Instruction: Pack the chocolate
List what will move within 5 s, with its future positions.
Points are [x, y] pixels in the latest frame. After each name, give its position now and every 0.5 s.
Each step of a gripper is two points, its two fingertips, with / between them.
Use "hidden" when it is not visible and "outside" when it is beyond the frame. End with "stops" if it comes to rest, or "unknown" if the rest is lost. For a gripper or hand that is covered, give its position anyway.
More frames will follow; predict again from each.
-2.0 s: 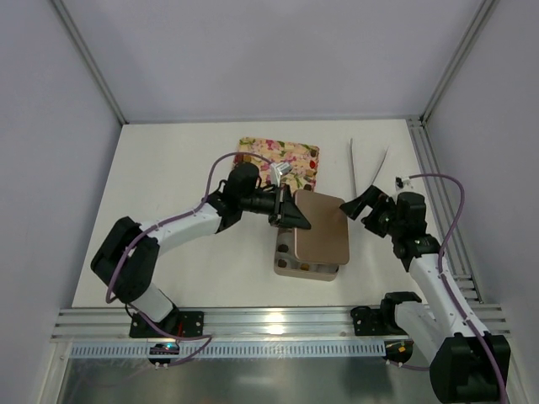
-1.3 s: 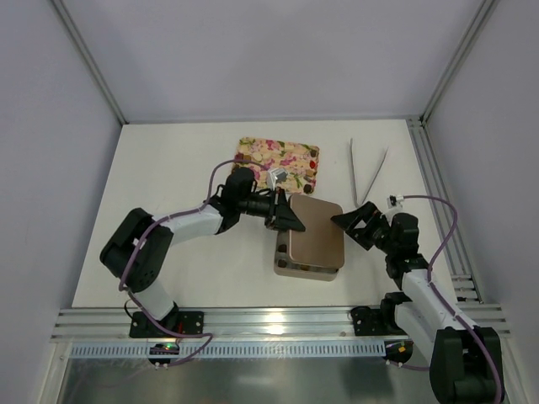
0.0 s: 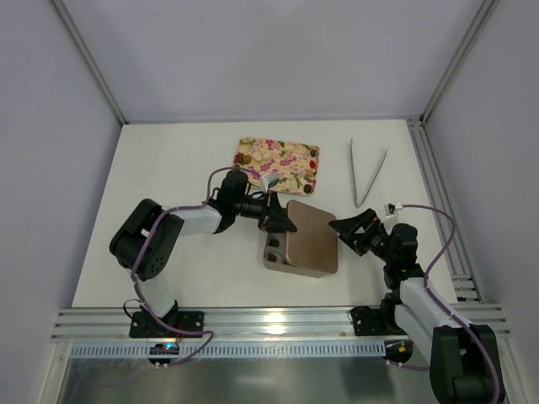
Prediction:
brown square tin lid: [312, 237] [320, 240] [316, 241] [317, 242] [317, 242] [318, 241] [319, 239] [316, 236] [303, 228] [291, 224] [286, 218]
square tin with chocolates in paper cups: [297, 245] [290, 242] [277, 242] [276, 242] [276, 242] [277, 242] [277, 242] [276, 241] [271, 238] [262, 239] [255, 238]
robot's left gripper: [295, 230]/[296, 229] [291, 231]/[292, 229] [285, 232]/[291, 227] [279, 236]/[288, 231] [285, 239]/[293, 236] [293, 235]/[298, 232] [297, 233]/[300, 231] [300, 232]/[301, 231] [289, 217]/[289, 216] [279, 214]/[280, 213] [274, 207]/[274, 206]
robot's right gripper: [331, 222]/[339, 234] [330, 225]/[340, 238] [330, 228]/[342, 240] [330, 228]/[342, 240] [330, 228]/[342, 239] [329, 226]/[341, 238] [329, 225]/[340, 237] [329, 224]/[340, 235] [330, 221]/[343, 232] [323, 226]/[336, 238] [308, 226]/[320, 237]

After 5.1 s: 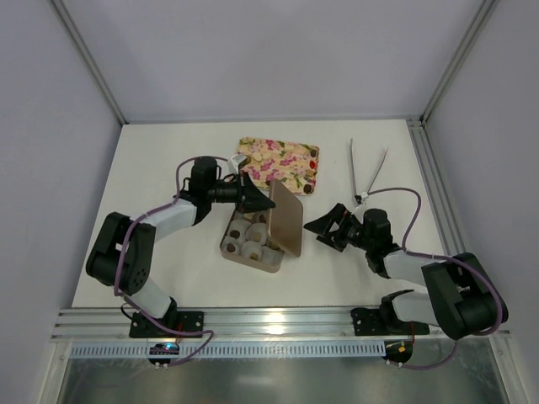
brown square tin lid: [286, 217] [286, 205] [280, 205] [276, 212] [271, 225] [269, 229] [267, 237] [263, 240] [268, 241] [272, 241] [272, 241]
square tin with chocolates in paper cups: [254, 238] [254, 238] [254, 238] [249, 240] [240, 244] [238, 244] [235, 246] [226, 249] stops
robot's left gripper: [274, 205]/[274, 205] [273, 194]/[273, 194] [271, 196]/[271, 195] [267, 207]/[267, 206] [263, 217]/[263, 216] [254, 227]/[254, 226] [244, 239]/[245, 237] [234, 242]/[240, 238] [226, 239]/[238, 234] [210, 231]/[227, 226] [188, 235]/[210, 229]
robot's right gripper: [306, 225]/[317, 236] [301, 220]/[307, 234] [294, 211]/[297, 226] [287, 218]/[292, 234] [284, 221]/[289, 236] [277, 221]/[285, 231] [273, 224]/[286, 231] [273, 229]/[288, 235] [273, 227]/[290, 232] [275, 224]/[292, 230] [285, 225]/[300, 232]

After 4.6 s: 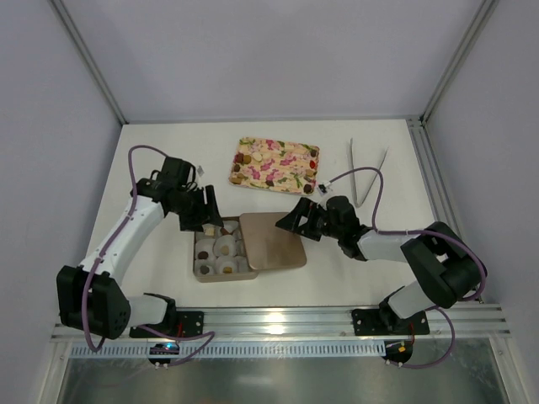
brown square tin lid: [273, 241] [272, 241] [272, 241] [271, 241] [268, 241] [266, 240] [266, 239] stops
square tin with chocolates in paper cups: [225, 249] [225, 249] [225, 249] [227, 249] [232, 248] [236, 247] [238, 246] stops
robot's left gripper: [204, 229]/[222, 225] [187, 238]/[209, 231] [189, 241]/[212, 233] [196, 250]/[218, 239] [202, 248]/[222, 236] [205, 245]/[228, 230] [208, 241]/[230, 226] stops
robot's right gripper: [277, 223]/[294, 229] [286, 226]/[302, 233] [287, 226]/[304, 233] [282, 232]/[299, 236] [277, 233]/[295, 238] [274, 234]/[293, 238] [272, 235]/[291, 237] [267, 232]/[289, 233] stops

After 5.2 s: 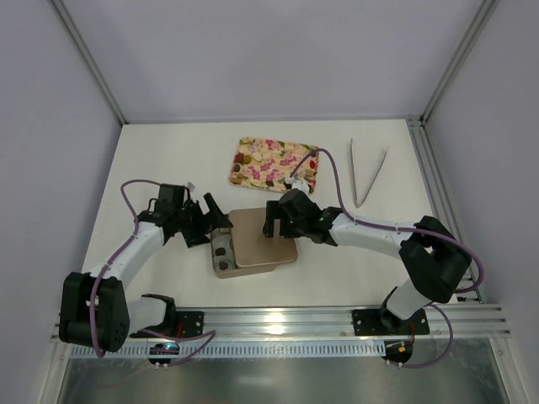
square tin with chocolates in paper cups: [242, 244] [249, 245] [255, 246] [257, 246] [258, 246] [258, 246] [258, 245] [262, 247] [267, 249] stops
robot's left gripper: [211, 239]/[232, 225] [218, 239]/[239, 225] [223, 240]/[243, 226] [226, 242]/[247, 227] [227, 243]/[248, 229] [228, 245]/[249, 230] [228, 246]/[250, 231] [230, 245]/[253, 230] [234, 241]/[256, 226] stops
robot's right gripper: [265, 230]/[291, 229] [263, 233]/[289, 232] [260, 234]/[287, 232] [259, 236]/[286, 233] [259, 236]/[286, 233] [258, 235]/[286, 231] [258, 233]/[286, 230] [263, 237]/[290, 234] [270, 241]/[296, 238] [273, 242]/[297, 239] [274, 239]/[298, 235]

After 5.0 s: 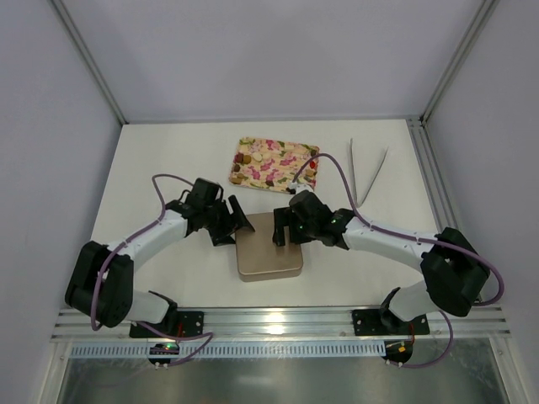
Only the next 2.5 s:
robot's left gripper: [236, 241]/[253, 230] [235, 247]/[251, 236] [237, 247]/[251, 237] [238, 245]/[255, 234] [227, 224]/[252, 214] [204, 198]/[233, 194]
robot's right gripper: [274, 239]/[298, 235] [271, 240]/[296, 236] [273, 237]/[296, 235] [279, 240]/[300, 239] [292, 223]/[313, 225] [321, 186]/[348, 189]

